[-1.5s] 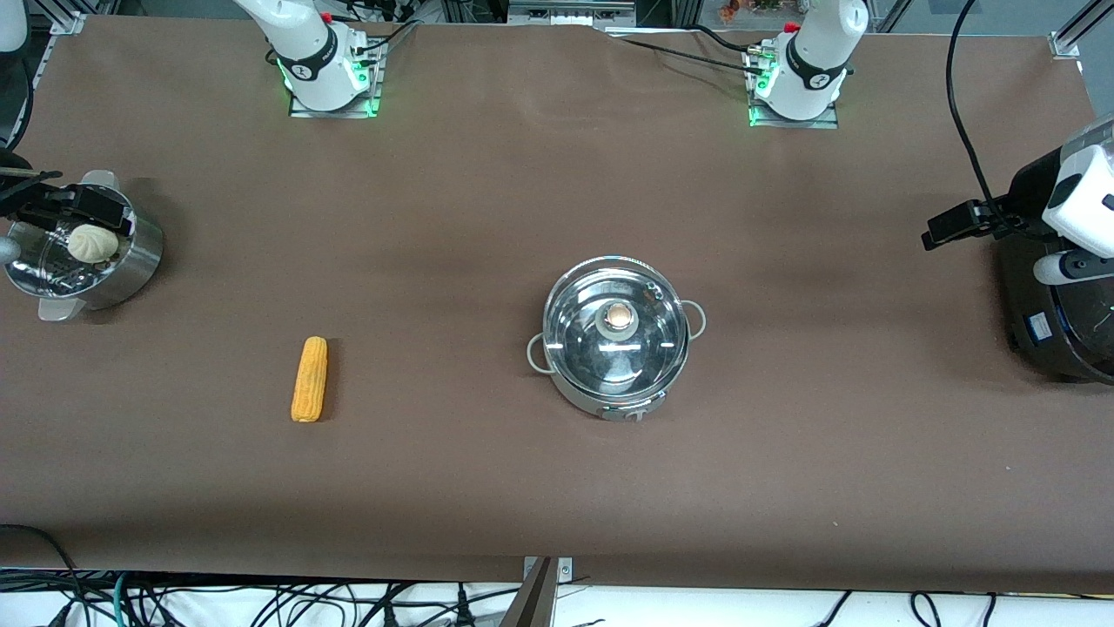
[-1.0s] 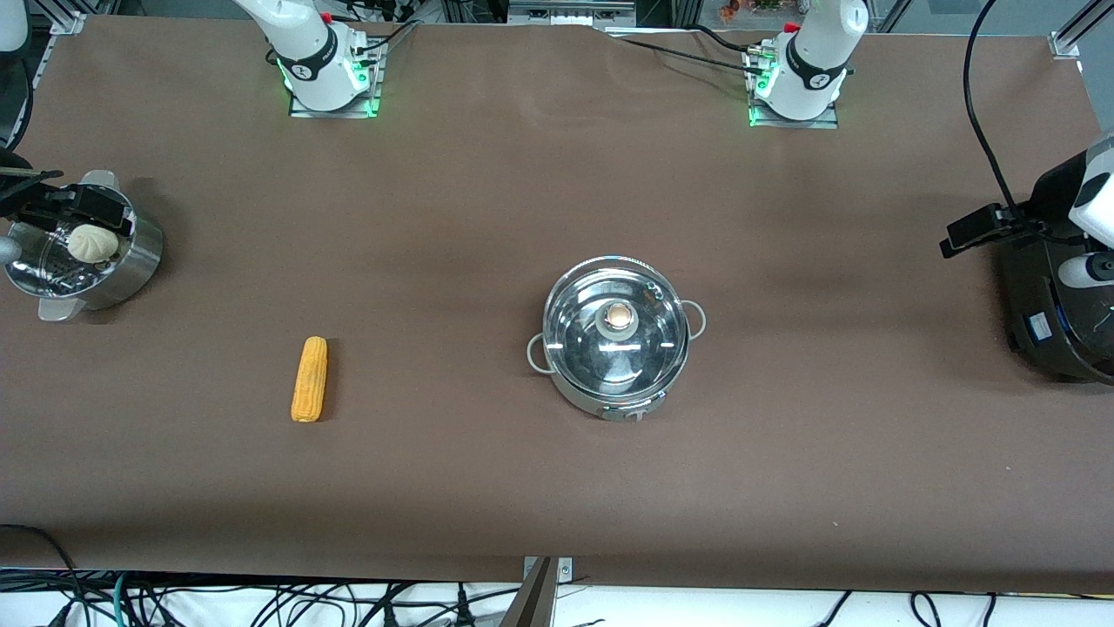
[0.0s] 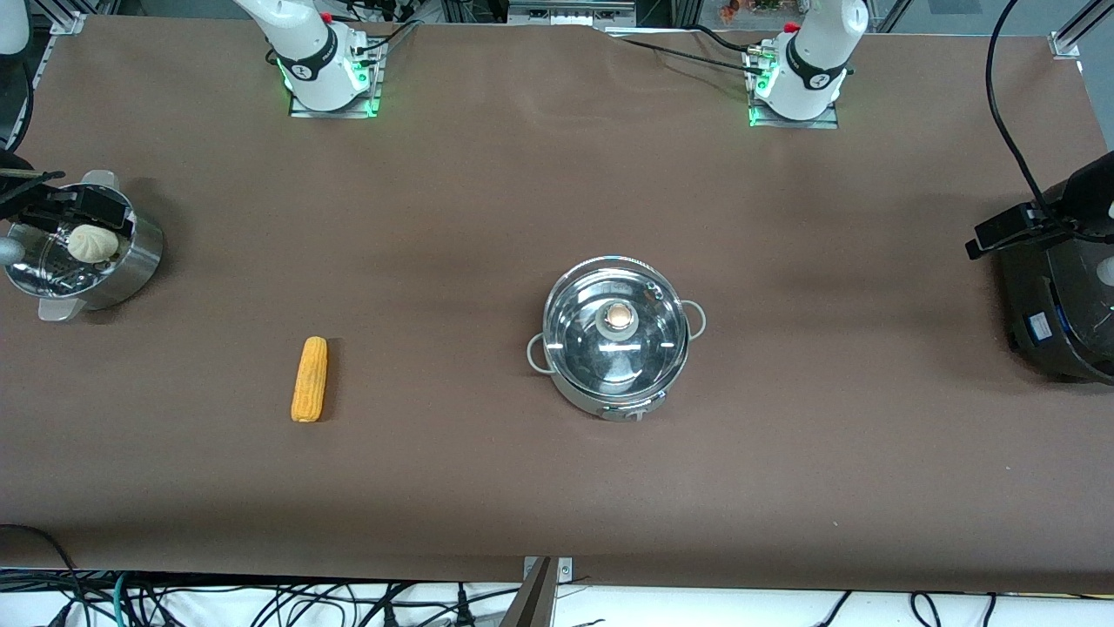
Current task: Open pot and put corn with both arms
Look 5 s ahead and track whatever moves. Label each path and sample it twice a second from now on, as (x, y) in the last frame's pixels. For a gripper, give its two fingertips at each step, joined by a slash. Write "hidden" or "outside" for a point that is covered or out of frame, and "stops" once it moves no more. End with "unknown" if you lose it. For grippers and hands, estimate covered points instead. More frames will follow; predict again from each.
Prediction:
robot's left gripper: (971, 250)/(1037, 242) (970, 250)/(1036, 242) (969, 250)/(1037, 242) (940, 264)/(1006, 258) (911, 272)/(977, 270) (754, 261)/(817, 258) (638, 298)/(694, 285) (589, 315)/(640, 302) (585, 322)/(636, 311) (592, 326)/(635, 316) (602, 325)/(629, 319)
robot's right gripper: (59, 227)/(127, 230) (59, 227)/(127, 230) (59, 227)/(126, 231) (69, 233)/(135, 236) (128, 285)/(188, 285) (220, 343)/(271, 343) (262, 370)/(309, 370) (279, 383)/(324, 383) (299, 385)/(321, 385) (301, 383)/(316, 382) (288, 374)/(304, 373)

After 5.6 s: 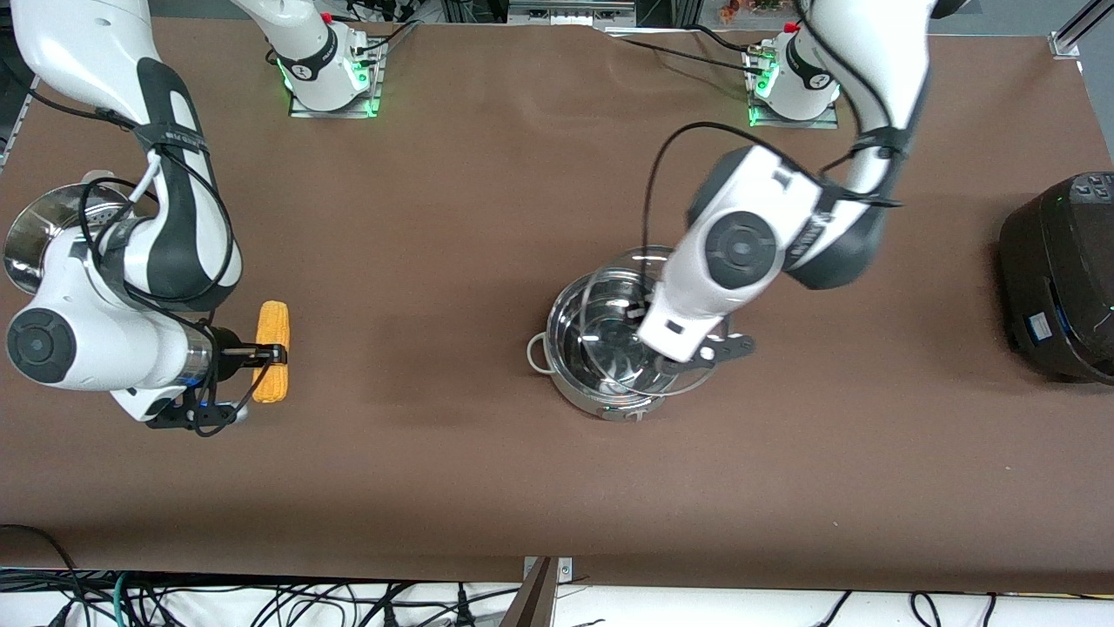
yellow corn cob: (271, 352) (336, 336) (479, 328) (573, 336) (600, 336) (612, 343) (625, 355) stops
glass pot lid with knob: (653, 322) (766, 339) (829, 350) (836, 364) stops
robot's left gripper: (646, 320)/(675, 313) (762, 339)/(793, 336) (850, 348)/(879, 348) (832, 359)/(858, 361) (839, 357)/(864, 360) (832, 356)/(874, 360) (889, 347)/(945, 350) (986, 278)/(1055, 275) (1032, 263)/(1108, 258) (1009, 254)/(1085, 251) (1010, 249)/(1086, 247)
robot's right gripper: (264, 358)/(282, 357) (327, 342)/(345, 341) (488, 335)/(507, 334) (569, 343)/(587, 341) (597, 344)/(614, 342) (592, 340)/(626, 335) (570, 341)/(620, 335) (406, 338)/(464, 330) (196, 329)/(257, 326) (105, 299)/(167, 301) (85, 264)/(150, 264)

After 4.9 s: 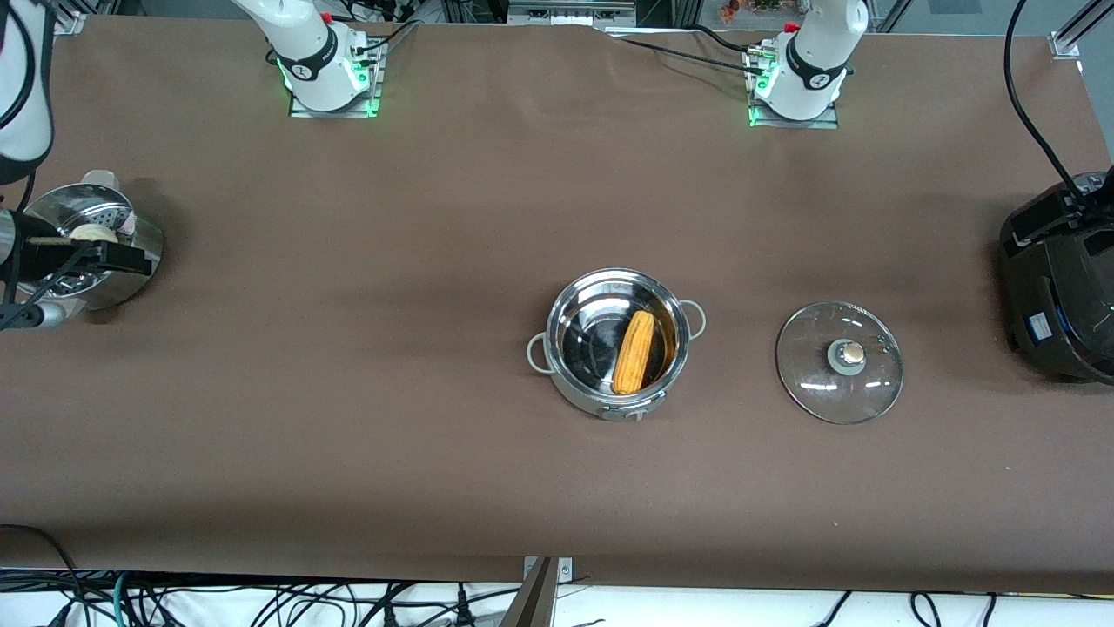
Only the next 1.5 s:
robot's right gripper: (83, 269)/(147, 268) (82, 235)/(144, 250) (86, 208)/(150, 220) (86, 238)/(150, 244)

